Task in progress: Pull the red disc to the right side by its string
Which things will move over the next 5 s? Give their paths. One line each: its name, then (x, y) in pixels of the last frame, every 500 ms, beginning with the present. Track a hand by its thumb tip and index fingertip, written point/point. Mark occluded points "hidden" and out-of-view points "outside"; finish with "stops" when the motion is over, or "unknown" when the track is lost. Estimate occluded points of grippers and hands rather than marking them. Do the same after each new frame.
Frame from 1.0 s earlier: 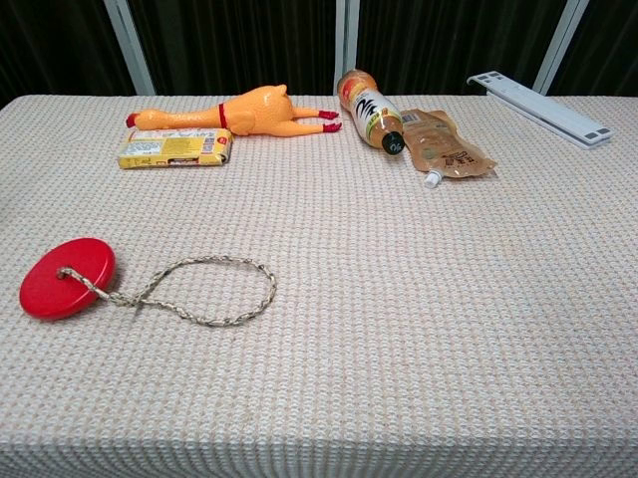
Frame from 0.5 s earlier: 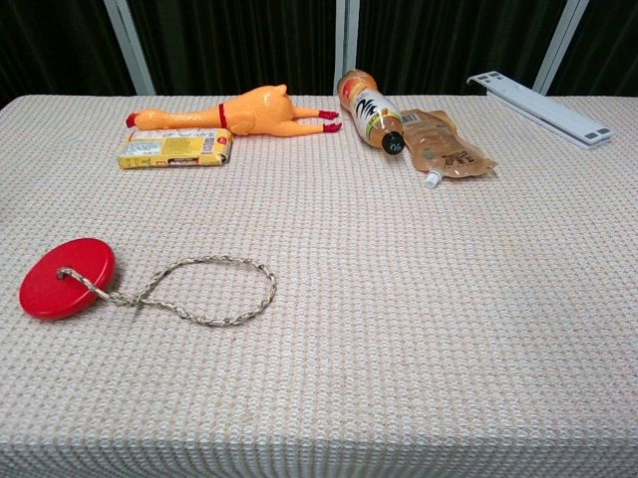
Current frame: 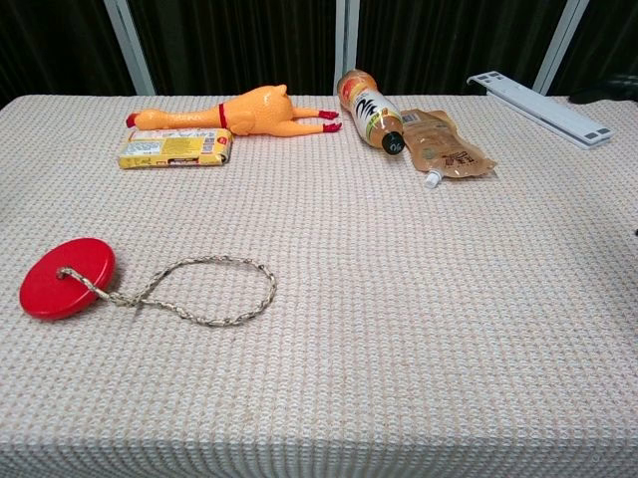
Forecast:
red disc with string: (68, 278) (68, 278) (68, 278) (68, 278) (68, 278) (68, 278) (68, 278) (74, 279) (144, 275) (353, 260) (524, 251)
silver and black robot hand: (636, 232)/(570, 100) (470, 259)/(376, 156) (361, 300)/(266, 224) (321, 328)/(230, 267) (318, 332)/(230, 278) (320, 322)/(236, 270) (324, 310)/(245, 261) (320, 271)/(316, 276) (375, 216)/(371, 220) outside outside

